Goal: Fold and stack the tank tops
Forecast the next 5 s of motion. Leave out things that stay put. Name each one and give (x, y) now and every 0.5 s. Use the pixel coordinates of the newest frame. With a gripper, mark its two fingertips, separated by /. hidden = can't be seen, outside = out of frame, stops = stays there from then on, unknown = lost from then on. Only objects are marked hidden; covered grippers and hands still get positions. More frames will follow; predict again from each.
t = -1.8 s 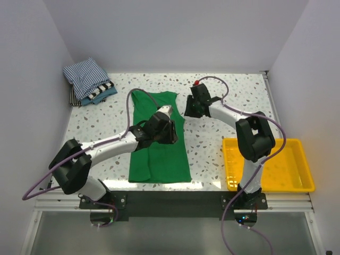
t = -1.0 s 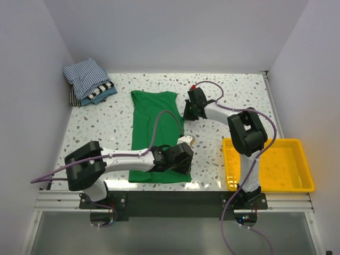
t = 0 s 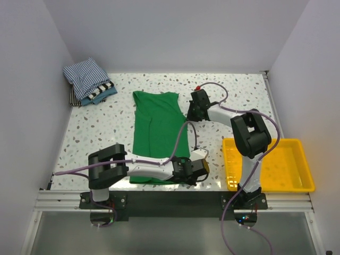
green tank top: (160, 139) (168, 139) (167, 138) (163, 137) stops
robot's left gripper: (194, 179)/(194, 179) (194, 177)/(194, 177) (181, 175)/(181, 175) (168, 176)/(168, 176) (163, 177)/(163, 177) (162, 178)/(162, 178) (162, 168)/(169, 168) (135, 112)/(140, 109) (159, 94)/(161, 93) (173, 91)/(174, 91) (175, 94)/(175, 94)
robot's right gripper: (188, 119)/(188, 119) (198, 121)/(198, 121) (195, 115)/(195, 115) (173, 111)/(173, 111) (167, 114)/(167, 114) (164, 117)/(164, 117) (159, 112)/(167, 112) (183, 92)/(191, 94) (193, 91)/(194, 92) (190, 100)/(190, 100) (184, 98)/(184, 98)

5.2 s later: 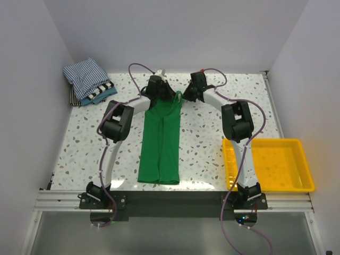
green tank top: (161, 138) (161, 138) (161, 138) (161, 138) (161, 138) (162, 133) (164, 127) stops
robot's left gripper: (175, 94)/(176, 94) (176, 94)/(176, 94) (175, 94)/(177, 93) (170, 83)/(174, 83) (158, 82)/(161, 81) (140, 89)/(143, 87) (140, 114)/(144, 112) (140, 136)/(148, 133) (133, 156)/(141, 153) (138, 160)/(146, 158) (142, 163)/(148, 161)
robot's right gripper: (183, 97)/(183, 97) (179, 97)/(179, 97) (179, 97)/(179, 97) (181, 94)/(181, 94) (176, 92)/(176, 92) (173, 93)/(173, 93) (177, 85)/(177, 86) (180, 76)/(186, 79) (182, 137)/(189, 139) (183, 159)/(191, 161) (179, 164)/(186, 166)

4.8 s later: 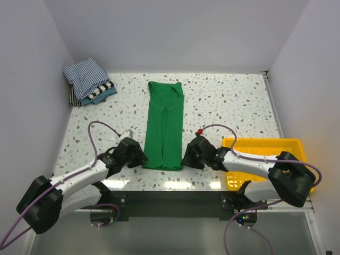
green tank top: (164, 126) (164, 127) (164, 132) (163, 141) (162, 134) (161, 127) (161, 122) (161, 122) stops
robot's left gripper: (140, 162)/(147, 159) (145, 164)/(147, 163) (151, 171)/(151, 171) (148, 183)/(149, 183) (150, 163)/(150, 163) (148, 141)/(148, 141) (146, 119)/(147, 119) (138, 114)/(147, 109) (147, 118)/(147, 118) (150, 118)/(151, 117) (148, 115)/(153, 112)
robot's right gripper: (181, 164)/(188, 165) (176, 165)/(182, 166) (181, 169)/(181, 169) (189, 177)/(189, 177) (182, 164)/(182, 164) (178, 137)/(178, 137) (172, 115)/(174, 116) (172, 113)/(180, 114) (161, 116)/(167, 116) (165, 113)/(172, 113) (167, 108)/(180, 108)

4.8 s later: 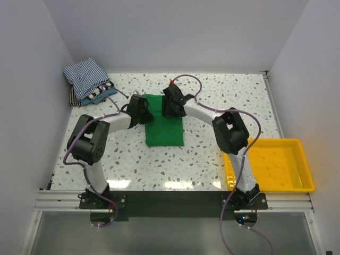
green tank top: (163, 120) (163, 120) (163, 120) (163, 120) (163, 120) (164, 124) (167, 139) (168, 140) (165, 125) (164, 121) (164, 121)
robot's left gripper: (150, 118)/(153, 117) (143, 127)/(149, 123) (144, 150)/(151, 146) (144, 150)/(150, 145) (147, 145)/(150, 141) (150, 143)/(150, 143) (153, 168)/(153, 168) (156, 149)/(156, 149) (148, 109)/(149, 108) (136, 110)/(142, 104) (145, 141)/(145, 141)
robot's right gripper: (165, 114)/(176, 114) (178, 117)/(191, 118) (179, 142)/(189, 144) (177, 141)/(185, 144) (177, 140)/(182, 143) (180, 143)/(180, 143) (186, 164)/(186, 164) (186, 148)/(186, 148) (177, 102)/(184, 103) (178, 108)/(189, 108) (181, 120)/(185, 119)

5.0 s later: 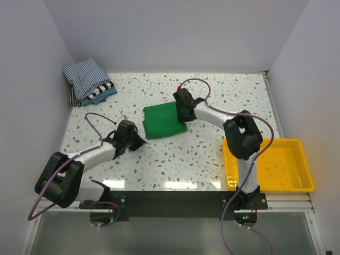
green tank top: (164, 121) (169, 127) (172, 133) (172, 133) (172, 132) (172, 130) (164, 116) (149, 97) (137, 85) (125, 77) (114, 73)
robot's left gripper: (145, 142)/(145, 142) (148, 126)/(148, 126) (140, 111)/(147, 106) (144, 135)/(153, 130) (154, 136)/(162, 132) (159, 130)/(161, 129) (151, 113)/(151, 113) (136, 87)/(136, 87) (125, 69)/(125, 69) (117, 62)/(117, 62) (99, 63)/(99, 63)
robot's right gripper: (181, 121)/(185, 120) (175, 140)/(179, 140) (163, 143)/(173, 142) (165, 144)/(173, 142) (162, 148)/(170, 146) (162, 148)/(169, 146) (170, 131)/(183, 129) (173, 130)/(187, 128) (172, 134)/(184, 131) (170, 136)/(181, 134) (168, 137)/(179, 134)

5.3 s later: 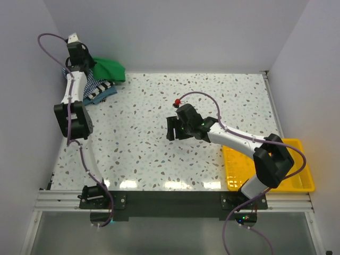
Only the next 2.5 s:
green tank top: (106, 70) (98, 71) (91, 75) (88, 77) stops
robot's left gripper: (91, 61)/(91, 61) (80, 68)/(80, 68) (69, 73)/(69, 73) (61, 78)/(69, 69) (55, 66)/(64, 55) (112, 84)/(123, 77)

